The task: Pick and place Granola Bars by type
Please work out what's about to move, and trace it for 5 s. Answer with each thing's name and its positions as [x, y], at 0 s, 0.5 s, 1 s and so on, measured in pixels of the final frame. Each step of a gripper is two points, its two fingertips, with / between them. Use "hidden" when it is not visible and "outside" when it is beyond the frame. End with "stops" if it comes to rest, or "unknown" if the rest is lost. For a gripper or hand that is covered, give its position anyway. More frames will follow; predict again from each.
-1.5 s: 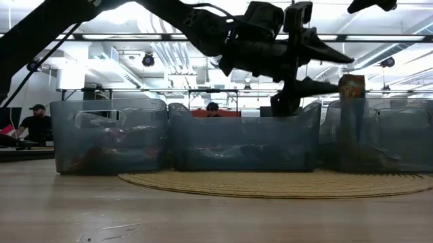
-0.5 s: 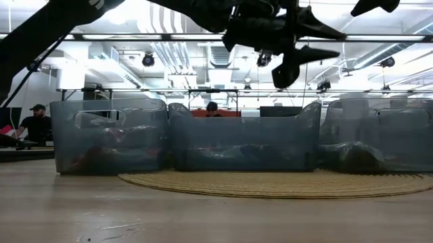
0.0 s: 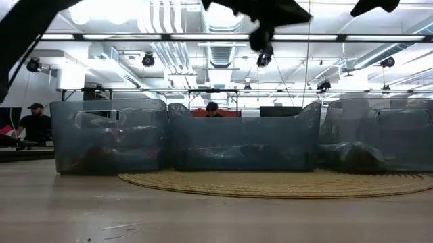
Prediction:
robot's left gripper: [305, 16]/[305, 16] [252, 13]/[252, 13] [205, 7]/[205, 7] outside [187, 1]/[187, 1] [186, 4]/[186, 4] stops
robot's right gripper: [351, 15]/[351, 15] [351, 15]/[351, 15] [345, 13]/[345, 13] [325, 24]/[325, 24] [309, 32]/[314, 36] [298, 52]/[300, 54] [296, 63]/[293, 63] [292, 74]/[284, 74] [287, 102]/[279, 103] [284, 121]/[282, 123] [282, 133]/[297, 134]

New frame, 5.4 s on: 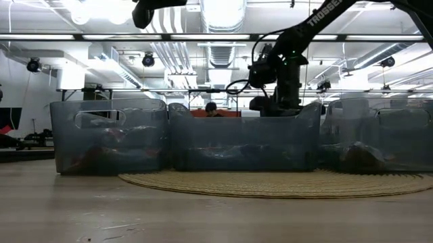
robot's right gripper: [276, 140]/[293, 142] [280, 146]/[298, 148] [285, 147]/[303, 147] [288, 152]/[306, 153] [284, 156]/[302, 158] [283, 159]/[301, 161] [287, 160]/[298, 161] [289, 160]/[293, 161] [288, 158]/[291, 158] [279, 137]/[282, 138] [280, 99]/[282, 100]

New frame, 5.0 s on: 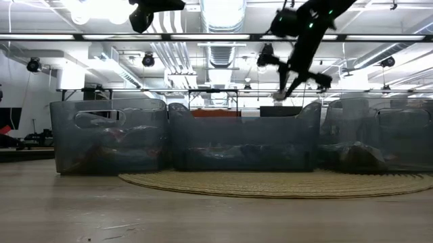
yellow-wrapped granola bar: [279, 96] [294, 57] [309, 32] [321, 16] hidden hidden hidden hidden hidden hidden hidden
robot's right gripper: [280, 99]/[282, 100] [295, 57]/[297, 59] [309, 34]/[311, 36] [316, 16]/[317, 18] outside outside outside outside outside outside outside

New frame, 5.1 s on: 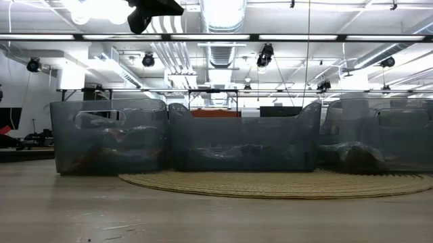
yellow-wrapped granola bar: hidden hidden hidden hidden [356, 36] [355, 62] [351, 92] [342, 100] [347, 109] [361, 142] [361, 143]
robot's right gripper: outside outside outside [355, 5]/[354, 8] [345, 33]/[343, 36] [345, 66]/[343, 68] [342, 101]/[341, 102] [328, 104]/[327, 105] [333, 104]/[332, 106] [345, 106]/[342, 111] [343, 105]/[340, 108]

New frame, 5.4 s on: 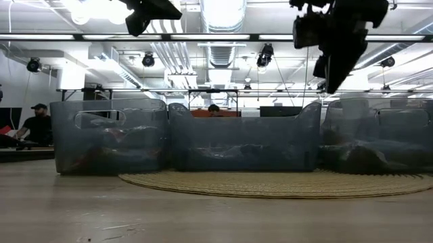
robot's left gripper: [180, 17]/[180, 17] [179, 20]/[181, 13] [177, 26]/[181, 11] [176, 25]/[179, 11] [178, 15]/[181, 0] [178, 19]/[181, 6] [167, 28]/[172, 20] [179, 55]/[185, 50] [183, 88]/[189, 85] [176, 109]/[183, 107] [170, 133]/[178, 132]
robot's right gripper: [330, 94]/[330, 94] [284, 31]/[284, 31] outside outside outside [310, 29]/[310, 29] [316, 30]/[316, 30] [318, 32]/[318, 32] [321, 35]/[321, 35] stops

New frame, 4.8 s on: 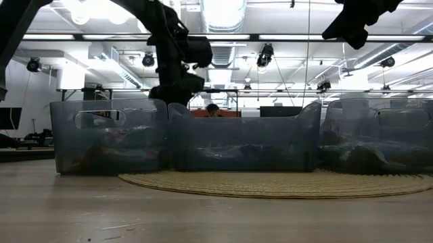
silvery-wrapped granola bar: [215, 153] [215, 153] [215, 153] [215, 153] [215, 153] [215, 153] [215, 153] [215, 153] [216, 146] [220, 115] [225, 84]
robot's left gripper: [172, 125]/[179, 124] [169, 140]/[176, 139] [173, 140]/[181, 140] [168, 153]/[176, 152] [167, 155]/[174, 154] [170, 152]/[178, 151] [177, 150]/[185, 148] [180, 154]/[186, 153] [179, 159]/[185, 158] [183, 151]/[187, 150] [196, 119]/[198, 118]

